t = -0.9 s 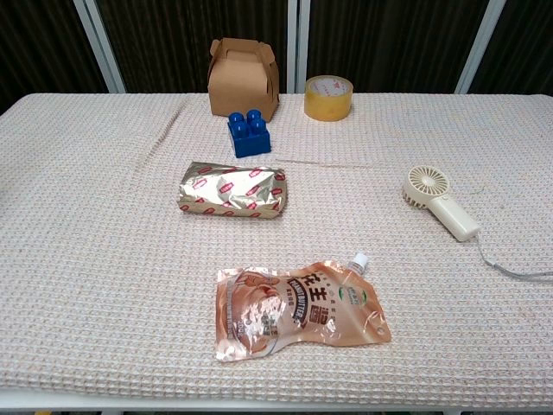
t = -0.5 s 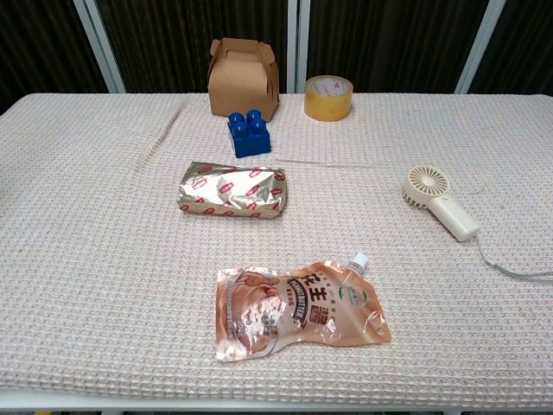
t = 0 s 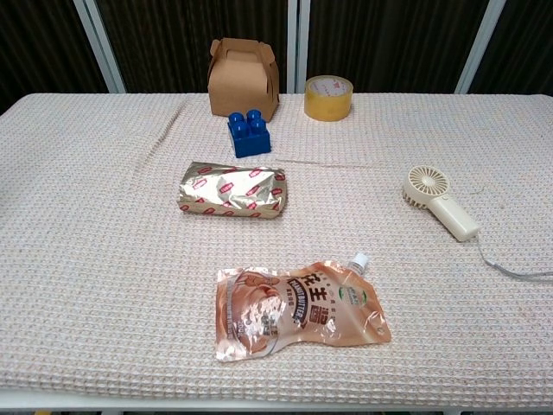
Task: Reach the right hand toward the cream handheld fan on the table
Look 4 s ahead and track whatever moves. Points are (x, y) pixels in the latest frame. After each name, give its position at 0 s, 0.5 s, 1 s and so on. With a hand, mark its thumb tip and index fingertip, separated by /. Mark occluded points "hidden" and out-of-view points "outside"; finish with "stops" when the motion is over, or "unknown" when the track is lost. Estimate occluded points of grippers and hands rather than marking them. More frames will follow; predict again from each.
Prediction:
right robot hand: outside outside outside (543, 218)/(487, 172) (505, 232)/(453, 190) (493, 232)/(442, 192) (494, 234)/(443, 194) (494, 240)/(444, 198) (512, 197)/(461, 150)

